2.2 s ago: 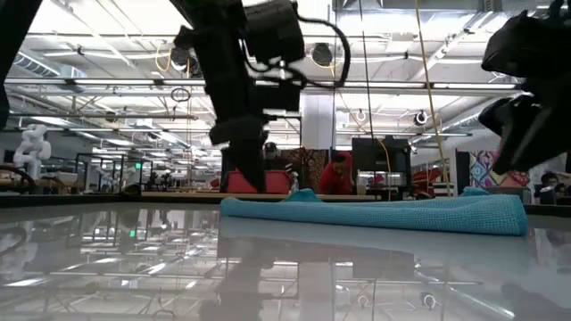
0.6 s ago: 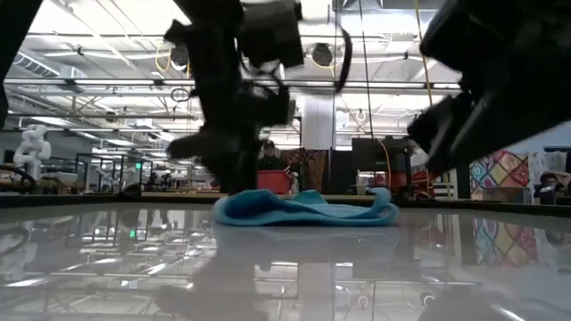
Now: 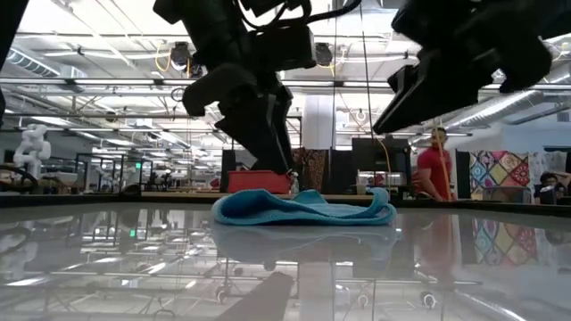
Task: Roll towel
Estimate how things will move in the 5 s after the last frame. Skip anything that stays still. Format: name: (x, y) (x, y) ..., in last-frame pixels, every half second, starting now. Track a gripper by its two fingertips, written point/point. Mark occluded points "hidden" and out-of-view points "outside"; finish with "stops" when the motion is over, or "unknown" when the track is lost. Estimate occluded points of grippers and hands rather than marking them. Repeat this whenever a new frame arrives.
blue towel: (304, 210) (300, 212) (289, 213) (284, 213) (284, 213) (284, 213) (284, 213) (283, 214) (281, 215) (284, 217) (296, 214)
robot's left gripper: (291, 165)/(283, 171) (275, 201)/(262, 211) (250, 209)/(228, 221) (256, 181)/(235, 194) (238, 62)/(227, 52) (182, 81)/(169, 62) (178, 150)/(157, 150) (199, 203)/(174, 216) (200, 202)/(167, 214) (189, 226)/(169, 231) (196, 222)/(196, 222)
robot's right gripper: (382, 131)/(376, 132) (372, 179)/(366, 178) (374, 213)/(367, 211) (391, 136)/(375, 135) (397, 92)/(372, 97) (402, 110)/(377, 114) (400, 157)/(374, 152) (383, 213)/(360, 198) (384, 227)/(363, 215) (389, 217)/(365, 207) (426, 232)/(393, 218)

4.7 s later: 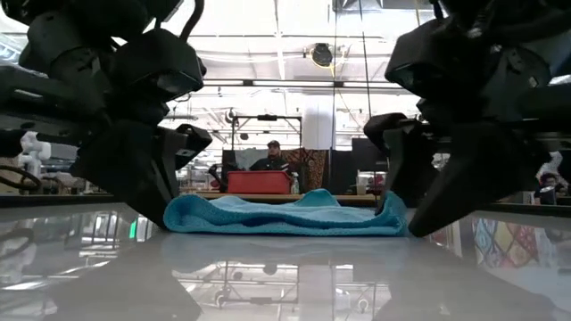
blue towel: (285, 218) (303, 211) (293, 215) (307, 204) (312, 210) (310, 209) (307, 208) stops
robot's left gripper: (179, 227)/(177, 228) (217, 209)/(217, 209) (194, 219)/(194, 219) (206, 199)/(206, 199) (205, 212)/(205, 212) (203, 215)/(204, 214) (205, 214)/(205, 214) (207, 214)/(208, 214) (213, 213)/(213, 213) (210, 215)/(211, 214) (211, 208)/(212, 206)
robot's right gripper: (418, 231)/(387, 219) (410, 228)/(389, 218) (417, 238)/(417, 238) (407, 189)/(407, 189) (418, 214)/(418, 214) (391, 195)/(395, 207) (433, 136)/(406, 145) (414, 162)/(389, 163) (415, 187)/(389, 185) (387, 199)/(368, 196) (395, 231)/(376, 226)

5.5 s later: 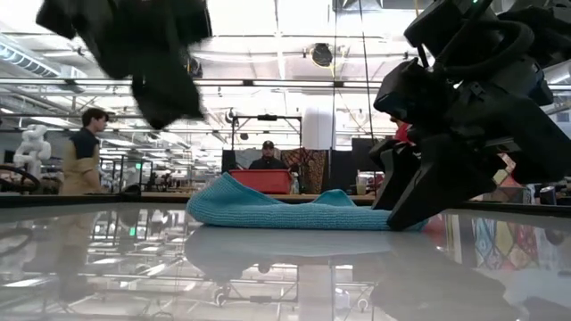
blue towel: (302, 210) (302, 211) (302, 212) (300, 213) (298, 212) (302, 209) (304, 203) (306, 198) (309, 196) (306, 199) (302, 203)
robot's left gripper: (204, 119)/(197, 97) (232, 95)/(215, 67) (252, 191)/(242, 177) (220, 225)/(205, 223) (217, 224)/(208, 226) (225, 213)/(225, 213) (227, 195)/(226, 195) (236, 181)/(236, 181) (231, 182)/(231, 182) (226, 184)/(226, 183) (235, 194)/(236, 192)
robot's right gripper: (395, 231)/(378, 227) (384, 227)/(370, 225) (383, 226)/(370, 225) (384, 228)/(371, 226) (384, 222)/(370, 221) (403, 214)/(379, 203) (409, 199)/(383, 182) (397, 206)/(387, 200) (401, 197)/(401, 197) (381, 178)/(380, 179) (384, 199)/(384, 200)

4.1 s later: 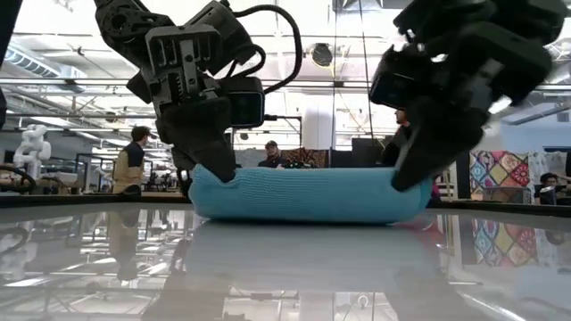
blue towel: (310, 195) (305, 199) (301, 203) (290, 207) (285, 207) (282, 207) (277, 208) (273, 206) (272, 203) (274, 202) (280, 205)
robot's left gripper: (228, 182)/(228, 182) (227, 185)/(227, 183) (232, 198)/(232, 196) (211, 216)/(212, 215) (203, 221)/(204, 219) (203, 221)/(203, 220) (203, 220)/(204, 219) (210, 178)/(214, 157) (209, 147)/(193, 137) (210, 191)/(189, 196) (216, 200)/(202, 211)
robot's right gripper: (395, 187)/(394, 187) (380, 179)/(380, 180) (382, 206)/(382, 206) (378, 205)/(378, 210) (380, 170)/(360, 177) (377, 185)/(354, 177) (373, 225)/(354, 215) (366, 227)/(359, 224) (363, 227)/(361, 227) stops

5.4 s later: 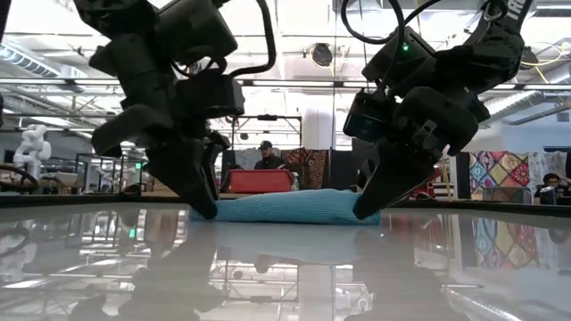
blue towel: (285, 207) (300, 196) (303, 199) (300, 201) (297, 202) (296, 203) (295, 204) (293, 202) (292, 202) (296, 205) (304, 207)
robot's left gripper: (214, 216)/(210, 218) (231, 177)/(231, 177) (222, 194)/(222, 193) (220, 204)/(221, 202) (216, 195)/(216, 193) (218, 194)/(219, 192) (221, 193)/(221, 191) (236, 154)/(235, 125) (232, 133)/(212, 122) (222, 171)/(196, 180) (226, 212)/(205, 223)
robot's right gripper: (363, 220)/(361, 221) (381, 192)/(380, 195) (389, 193)/(390, 197) (392, 191)/(393, 201) (424, 137)/(390, 150) (398, 169)/(374, 164) (400, 223)/(376, 211) (395, 226)/(386, 222) (393, 230)/(392, 231) (386, 221)/(386, 221) (388, 210)/(387, 211)

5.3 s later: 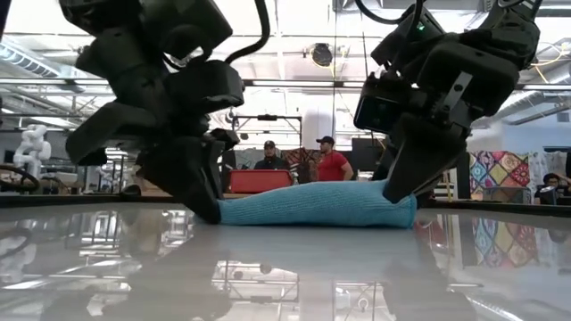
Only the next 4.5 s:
blue towel: (308, 206) (309, 205) (311, 203) (310, 202) (303, 201) (303, 201) (303, 201) (301, 201) (288, 202) (292, 199)
robot's left gripper: (221, 223)/(217, 224) (216, 168)/(215, 166) (214, 173)/(214, 172) (204, 209)/(204, 207) (201, 209)/(201, 206) (207, 208)/(207, 205) (211, 205)/(212, 202) (213, 203)/(214, 201) (207, 201)/(208, 194) (223, 166)/(218, 140)
robot's right gripper: (389, 200)/(389, 201) (404, 179)/(403, 181) (424, 191)/(424, 193) (420, 201)/(420, 209) (437, 156)/(412, 175) (454, 162)/(413, 157) (431, 172)/(393, 162) (415, 196)/(382, 181) (390, 220)/(372, 210) (385, 218)/(383, 218)

